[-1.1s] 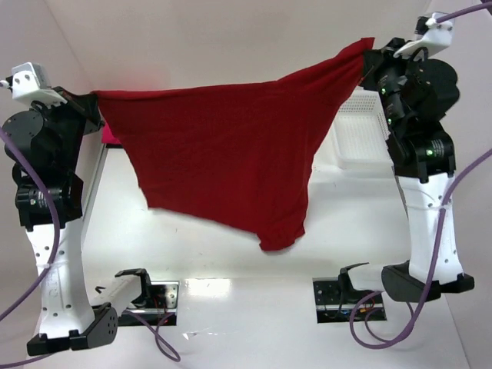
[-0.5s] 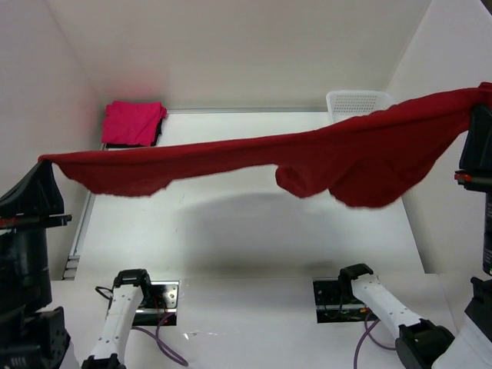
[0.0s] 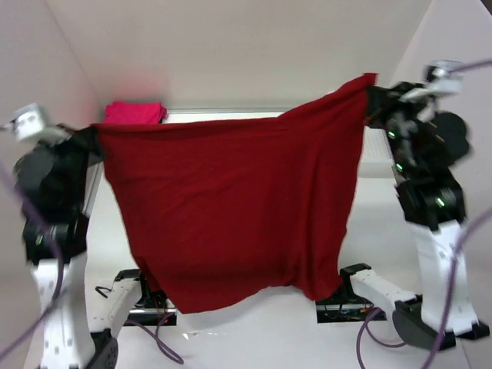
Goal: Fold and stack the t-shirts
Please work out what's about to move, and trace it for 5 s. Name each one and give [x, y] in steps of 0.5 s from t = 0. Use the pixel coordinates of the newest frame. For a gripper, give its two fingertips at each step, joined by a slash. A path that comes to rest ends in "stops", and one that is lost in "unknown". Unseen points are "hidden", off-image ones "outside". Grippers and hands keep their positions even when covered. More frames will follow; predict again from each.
dark red t-shirt: [237, 199] [241, 152] [268, 99] [275, 184] [235, 209] [241, 180] [238, 156] [250, 172] [241, 202] [235, 206] [236, 198]
robot's left gripper: [94, 125]/[94, 125] [126, 111]/[126, 111] [83, 94]/[83, 94] [24, 122]/[24, 122] [127, 140]/[127, 140] [142, 148]/[142, 148] [120, 106]/[120, 106] [15, 174]/[15, 174] [95, 126]/[95, 126] [124, 148]/[124, 148] [132, 130]/[132, 130]
robot's right gripper: [369, 84]/[369, 84] [330, 80]/[330, 80] [393, 55]/[393, 55] outside [327, 120]/[327, 120] [313, 126]/[313, 126] [327, 88]/[327, 88] [451, 100]/[451, 100] [349, 91]/[349, 91] [324, 118]/[324, 118] [310, 113]/[310, 113]

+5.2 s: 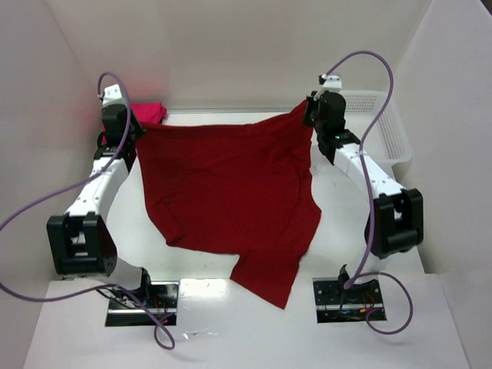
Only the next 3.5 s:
dark red t-shirt: [236, 195] [235, 180] [234, 167] [234, 172] [235, 179] [235, 184] stops
robot's left gripper: [133, 122]/[133, 122] [136, 112]/[136, 112] [138, 111]/[138, 111] [141, 117]/[141, 117] [143, 128]/[143, 128] [148, 144]/[148, 144] [152, 151]/[152, 151] [146, 152]/[146, 152]
robot's right gripper: [307, 107]/[307, 107] [304, 89]/[304, 89] [296, 87]/[296, 87] [283, 99]/[283, 99] [287, 113]/[287, 113] [288, 130]/[288, 130] [286, 144]/[286, 144] [289, 147]/[289, 147]

